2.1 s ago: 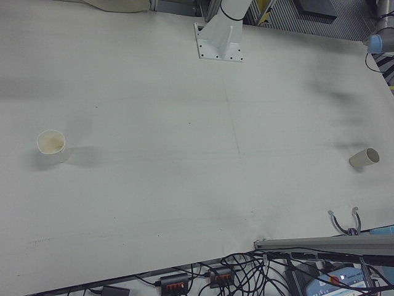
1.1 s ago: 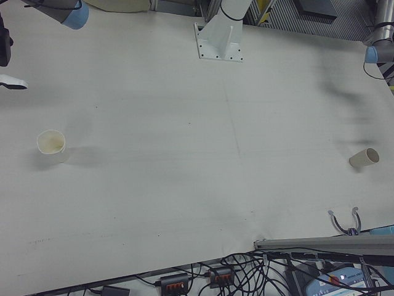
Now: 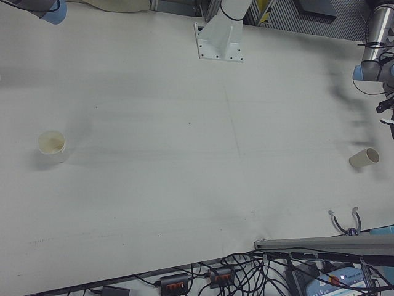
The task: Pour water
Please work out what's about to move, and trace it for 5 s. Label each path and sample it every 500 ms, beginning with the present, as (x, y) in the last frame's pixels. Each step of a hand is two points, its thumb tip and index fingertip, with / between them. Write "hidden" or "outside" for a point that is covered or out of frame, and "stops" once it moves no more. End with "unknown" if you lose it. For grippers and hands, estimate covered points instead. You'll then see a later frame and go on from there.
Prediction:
beige cup: (364, 158) (364, 158) (364, 158) (364, 158) (364, 158) (364, 158) (364, 158) (365, 158) (365, 158) (369, 157) (374, 156)
right robot hand: (380, 120)/(393, 154) (373, 126)/(393, 162) (367, 133)/(393, 169) (362, 137)/(392, 175) (360, 139)/(387, 175) (357, 141)/(381, 175) (355, 145)/(375, 174) (353, 148)/(369, 172) (356, 152)/(367, 166) (360, 153)/(370, 164) (365, 152)/(375, 163)

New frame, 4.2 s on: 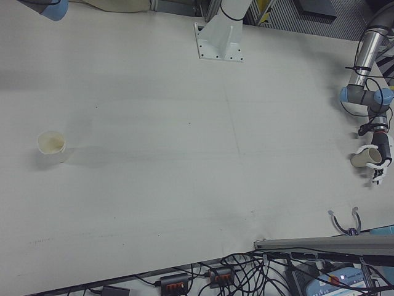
beige cup: (366, 158) (371, 157) (375, 156) (380, 155) hidden hidden hidden hidden hidden hidden hidden
left robot hand: outside outside outside outside outside (33, 113)/(0, 160) (25, 115)/(0, 163) (17, 118)/(0, 166) (14, 120)/(0, 169) (38, 123)/(0, 173) (60, 126)/(2, 175)
right robot hand: (356, 153)/(366, 164) (362, 152)/(371, 163) (367, 152)/(376, 163) (372, 151)/(381, 162) outside outside outside outside outside outside outside

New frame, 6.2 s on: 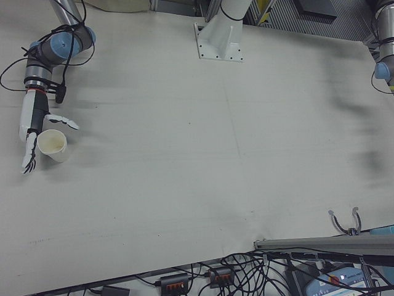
white paper cup: (53, 146) (53, 146) (53, 146) (53, 146) (53, 146) (54, 146) (55, 146) (57, 146) (59, 144) (60, 141) (61, 138)
left robot hand: (79, 128)/(23, 171) (76, 129)/(19, 171) (72, 131)/(14, 172) (71, 136)/(12, 176) (73, 139)/(13, 179) (76, 140)/(27, 176) (78, 141)/(44, 171) (81, 141)/(61, 165) (79, 143)/(65, 160) (80, 142)/(67, 155) (84, 138)/(68, 149)

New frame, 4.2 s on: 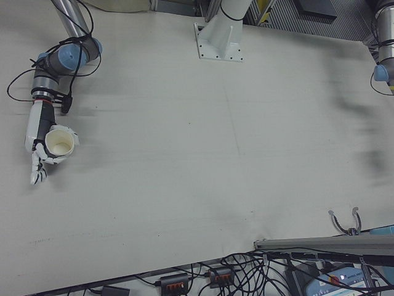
white paper cup: (60, 144) (61, 140) (61, 137) (65, 135) (72, 134) (88, 133) (112, 125) (143, 113) (173, 100) (203, 87) (231, 75)
beige cup: hidden hidden hidden hidden hidden (376, 134) (336, 126) (265, 113) (259, 109) (252, 106) (246, 103)
left robot hand: (78, 144)/(66, 158) (81, 141)/(67, 153) (85, 137)/(68, 147) (92, 136)/(73, 146) (101, 135)/(81, 145) (117, 132)/(97, 144) (141, 123)/(123, 135) (172, 110)/(155, 121) (197, 96)/(191, 114) (223, 82)/(227, 107) (246, 69)/(261, 101)
right robot hand: outside outside outside outside outside (366, 125)/(372, 138) (326, 117)/(329, 129) (257, 102)/(254, 112) (251, 99)/(248, 108) (246, 95)/(241, 105) (240, 91)/(234, 101)

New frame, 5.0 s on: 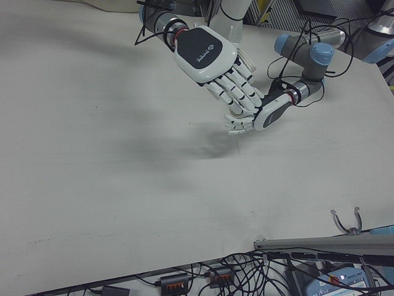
white paper cup: (231, 75) (231, 79) (232, 83) (233, 85) (235, 86) (228, 83) (216, 79) (204, 74) (145, 98) (105, 111) (78, 119)
beige cup: (246, 103) (245, 102) (244, 101) (243, 100) (242, 100) (243, 100) (245, 100) (247, 101) (301, 136) (344, 153) (379, 159)
left robot hand: (246, 69)/(261, 101) (247, 72)/(261, 103) (247, 75)/(260, 105) (248, 77)/(260, 105) (249, 77)/(261, 102) (242, 74)/(253, 96) (232, 69)/(240, 91) (222, 65)/(227, 85) (169, 100)/(153, 115) (132, 118)/(108, 130) (107, 126)/(83, 135)
right robot hand: (240, 91)/(235, 101) (239, 90)/(234, 100) (238, 89)/(233, 99) (237, 89)/(232, 99) (237, 88)/(231, 98) (237, 88)/(232, 98) (238, 89)/(233, 99) (239, 89)/(235, 99) (291, 126)/(291, 138) (333, 145)/(338, 158) (369, 154)/(377, 166)

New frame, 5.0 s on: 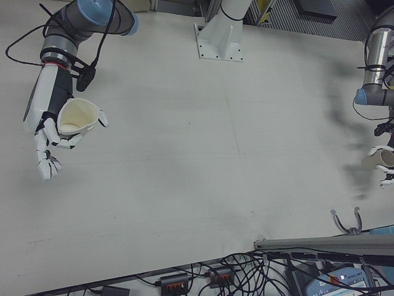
white paper cup: (78, 119) (78, 119) (78, 119) (77, 119) (76, 119) (77, 119) (77, 119) (76, 119) (68, 124) (62, 128) (60, 132)
beige cup: (379, 160) (383, 154) (387, 148) (381, 147) (377, 148) (378, 149) (376, 150) (366, 152) (362, 154) stops
left robot hand: (107, 126)/(83, 135) (108, 126)/(83, 135) (108, 125)/(83, 135) (108, 125)/(82, 135) (107, 125)/(81, 135) (108, 125)/(82, 135) (108, 125)/(82, 135) (108, 125)/(82, 135) (100, 128)/(74, 139) (95, 130)/(68, 143) (91, 132)/(65, 146)
right robot hand: (369, 154)/(377, 166) (373, 150)/(381, 161) (376, 145)/(386, 156) (371, 144)/(380, 154) (366, 144)/(377, 156) (365, 146)/(381, 162) (365, 146)/(385, 166) (367, 142)/(388, 165) (373, 138)/(392, 162) (378, 132)/(393, 158) (380, 126)/(393, 153)

